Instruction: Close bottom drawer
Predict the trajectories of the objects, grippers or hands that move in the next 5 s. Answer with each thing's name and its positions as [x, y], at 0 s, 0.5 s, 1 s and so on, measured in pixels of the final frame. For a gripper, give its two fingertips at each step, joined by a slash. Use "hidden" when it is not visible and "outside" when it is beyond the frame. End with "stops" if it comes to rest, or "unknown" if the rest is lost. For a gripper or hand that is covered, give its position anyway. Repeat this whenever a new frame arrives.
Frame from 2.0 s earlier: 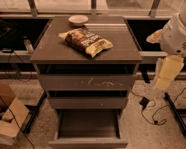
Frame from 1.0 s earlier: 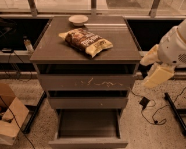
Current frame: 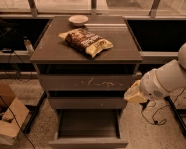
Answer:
robot gripper with yellow fingers: [124, 95]/[125, 99] [122, 99]/[123, 102] [117, 111]/[118, 114] [115, 122]/[116, 125] [115, 130]/[116, 133] [113, 136]/[114, 139] [111, 139]/[112, 143] [110, 143]/[111, 145] [109, 147]/[109, 148] [106, 148]/[107, 148] [102, 145]/[102, 148]

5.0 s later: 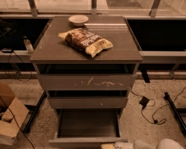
gray bottom drawer: [89, 127] [89, 124] [89, 124] [89, 122] [89, 120] [88, 116] [89, 114] stops
robot gripper with yellow fingers: [102, 145]/[102, 148] [101, 143]/[101, 146] [100, 142]/[101, 145] [95, 139]/[96, 142] [94, 135]/[95, 138] [93, 130]/[93, 132] [90, 120]/[91, 122] [89, 117]/[89, 119] [89, 118]/[89, 120] [90, 118]/[89, 122] [90, 120]/[90, 122]

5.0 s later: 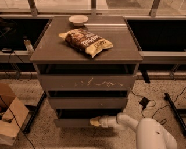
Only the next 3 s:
robot gripper with yellow fingers: [90, 120]/[90, 122] [91, 126]/[92, 129] [92, 131]/[93, 134] [90, 128]/[91, 130] [89, 123]/[90, 126] [89, 122]/[90, 124] [90, 120]/[88, 126]

